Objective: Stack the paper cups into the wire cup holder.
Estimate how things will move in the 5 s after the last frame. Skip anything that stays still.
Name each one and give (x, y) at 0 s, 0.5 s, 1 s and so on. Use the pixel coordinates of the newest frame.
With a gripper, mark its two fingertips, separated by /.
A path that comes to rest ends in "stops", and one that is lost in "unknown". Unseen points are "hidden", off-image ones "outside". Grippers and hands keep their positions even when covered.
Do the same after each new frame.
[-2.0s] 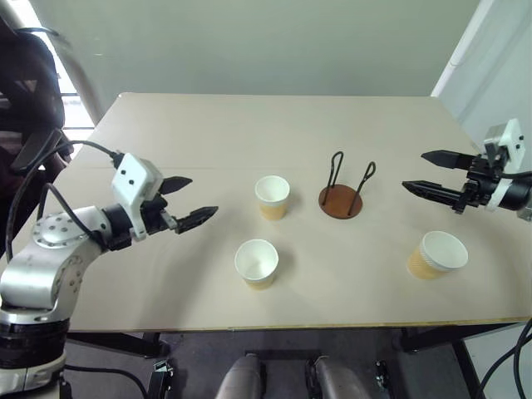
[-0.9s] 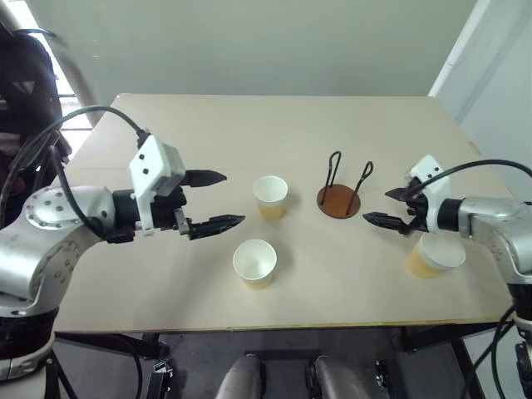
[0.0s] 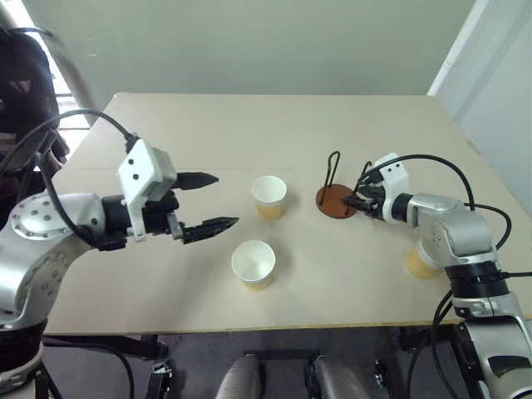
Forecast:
wire cup holder with wooden base: (341, 190) (332, 204) (321, 254) (320, 256) (318, 263) (319, 268) stops
yellow and white paper cup: (436, 255) (436, 255) (436, 255) (436, 255) (436, 255) (436, 255) (436, 255) (436, 255) (436, 255) (432, 249) (421, 160)
left gripper: (219, 180)/(239, 219) (220, 184)/(239, 224) (224, 186)/(242, 226) (229, 185)/(245, 225) (230, 184)/(245, 224) (232, 185)/(247, 225) (244, 175)/(250, 224) (257, 192)/(259, 243) (258, 193)/(262, 244) (250, 192)/(257, 242) (239, 195)/(247, 244)
right gripper: (350, 195)/(341, 199) (342, 204)/(339, 208) (335, 253)/(333, 257) (333, 256)/(331, 260) (332, 263)/(329, 268) (334, 258)/(327, 285) (390, 213)/(382, 255) (436, 232)/(431, 279) (431, 242)/(431, 286) (431, 257)/(426, 265) (437, 168)/(420, 182)

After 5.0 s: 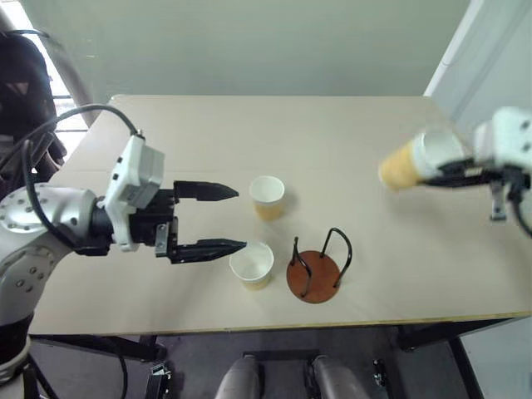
yellow and white paper cup: (421, 160) (339, 205) (338, 227) (332, 233) (315, 259) (315, 259) (315, 259) (315, 259) (315, 259) (315, 259) (324, 261)
yellow and white paper cup: (251, 265) (251, 265) (251, 265) (251, 265) (251, 265) (250, 266) (249, 266) (249, 266) (246, 267) (244, 264) (283, 160)
left gripper: (239, 195)/(247, 244) (238, 210)/(244, 260) (241, 215)/(247, 268) (241, 216)/(249, 268) (241, 219)/(246, 272) (237, 244)/(225, 296) (236, 268)/(207, 316) (246, 268)/(219, 312) (242, 281)/(234, 294) (239, 276)/(238, 283) (277, 165)/(278, 175)
right gripper: (437, 168)/(420, 182) (363, 209)/(348, 231) (353, 234)/(347, 250) (344, 239)/(338, 256) (323, 229)/(347, 273) (386, 211)/(401, 266) (463, 203)/(463, 260) (468, 197)/(463, 252) (456, 199)/(447, 252) (455, 199)/(446, 254) (483, 195)/(471, 253)

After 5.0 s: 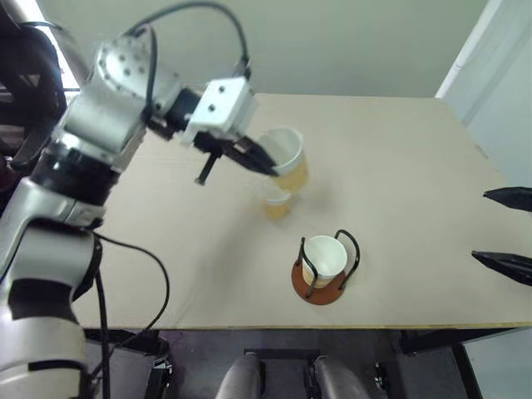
yellow and white paper cup: (283, 160) (349, 190) (341, 227) (338, 237) (333, 247) (328, 257) (335, 259) stops
yellow and white paper cup: (275, 198) (276, 199) (280, 199) (280, 199) (280, 199) (280, 199) (287, 199) (281, 200) (276, 202) (340, 170) (334, 224)
left gripper: (277, 165)/(278, 175) (336, 196)/(335, 207) (327, 234)/(325, 243) (334, 228)/(321, 244) (340, 219)/(314, 244) (346, 209)/(308, 244) (283, 196)/(266, 228) (279, 204)/(269, 231) (273, 211)/(274, 217) (321, 165)/(329, 197) (321, 221)/(319, 245)
right gripper: (483, 195)/(471, 253) (496, 209)/(476, 267) (500, 206)/(477, 264) (496, 207)/(472, 264) (492, 208)/(467, 265) (488, 209)/(463, 265) (481, 203)/(458, 257) (481, 208)/(459, 262) (483, 204)/(460, 259) (485, 203)/(463, 258) (501, 214)/(476, 269)

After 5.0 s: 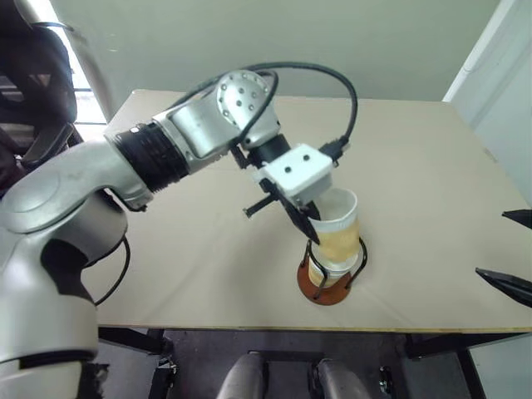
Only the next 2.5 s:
yellow and white paper cup: (334, 224) (333, 224) (337, 236) (332, 252) (326, 252) (327, 254)
left gripper: (321, 221)/(319, 245) (322, 222)/(320, 244) (329, 233)/(308, 253) (321, 196)/(290, 231) (234, 168)/(233, 209) (165, 205)/(176, 244)
right gripper: (501, 214)/(476, 269) (502, 219)/(474, 274) (498, 221)/(470, 277) (487, 212)/(463, 263) (467, 191)/(453, 237) (461, 178)/(455, 224)

